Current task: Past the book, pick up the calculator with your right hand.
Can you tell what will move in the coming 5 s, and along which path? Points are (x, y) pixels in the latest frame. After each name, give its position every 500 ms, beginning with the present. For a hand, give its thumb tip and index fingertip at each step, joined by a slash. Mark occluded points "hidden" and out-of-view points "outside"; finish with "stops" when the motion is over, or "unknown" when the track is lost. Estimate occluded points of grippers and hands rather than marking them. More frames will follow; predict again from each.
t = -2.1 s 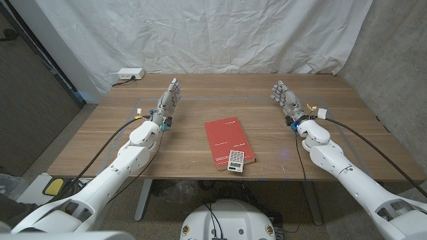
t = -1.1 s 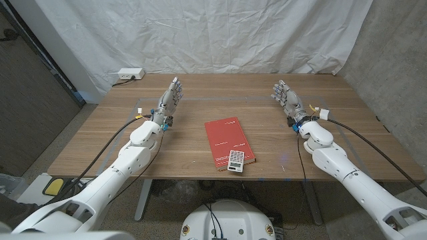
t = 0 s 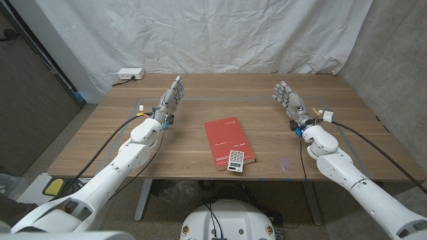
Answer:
right robot hand: (284, 88)/(282, 81) (285, 89)/(284, 82) (288, 90)/(286, 84) (291, 92)/(290, 86) (293, 94)/(293, 87) (294, 96)/(294, 89) (295, 98)/(294, 91) (295, 99)/(291, 91) (295, 100)/(290, 92) (295, 102)/(290, 94) (296, 105)/(292, 97)

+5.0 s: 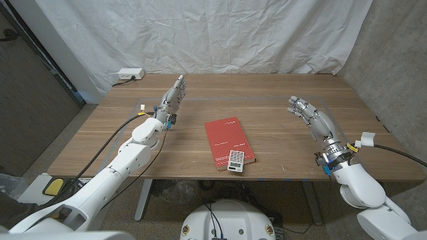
right robot hand: (296, 105)/(292, 97) (298, 107)/(294, 99) (297, 111)/(294, 102) (292, 117)/(290, 107) (286, 122)/(286, 112) (282, 130)/(280, 117) (278, 136)/(278, 121) (276, 138)/(277, 121) (277, 142)/(279, 124) (278, 146)/(282, 127) (270, 152)/(275, 132)

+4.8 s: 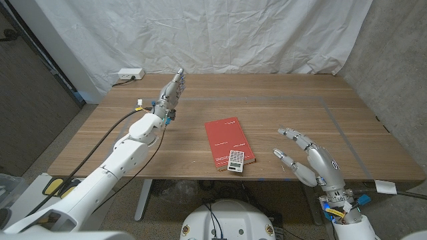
right robot hand: (274, 150)/(279, 130) (266, 156)/(270, 135) (260, 162)/(264, 140) (255, 165)/(258, 144) (252, 167)/(254, 147) (250, 169)/(250, 149) (248, 173)/(247, 153) (246, 175)/(245, 156) (245, 175)/(242, 157) (246, 176)/(240, 158) (246, 178)/(240, 160)

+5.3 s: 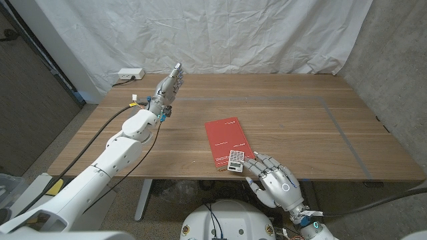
right robot hand: (246, 178)/(240, 161) (244, 178)/(237, 162) (242, 177)/(235, 161) (241, 175)/(234, 160) (241, 175)/(234, 160) (240, 174)/(234, 159) (239, 173)/(233, 160) stops

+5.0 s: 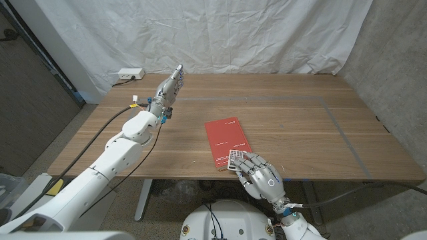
white calculator: (236, 160) (236, 160) (236, 160) (237, 158) (239, 155) (241, 153) (243, 150) (246, 144) (250, 137) (250, 132) (250, 126)
left robot hand: (177, 71)/(181, 65) (179, 70)/(183, 64) (179, 70)/(183, 64) (178, 69)/(182, 63) (176, 68)/(180, 62) (174, 67)/(178, 61) (173, 68)/(177, 62) (171, 67)/(175, 61) (170, 67)/(174, 61) (165, 68)/(169, 62) (160, 69)/(164, 63)
right robot hand: (237, 171)/(231, 161) (238, 170)/(232, 161) (238, 168)/(233, 161) (239, 166)/(233, 160) (241, 163)/(235, 157) (244, 160)/(237, 154) (246, 156)/(239, 150) (250, 150)/(243, 145) (254, 144)/(246, 138) (254, 138)/(247, 133) (255, 132)/(248, 127)

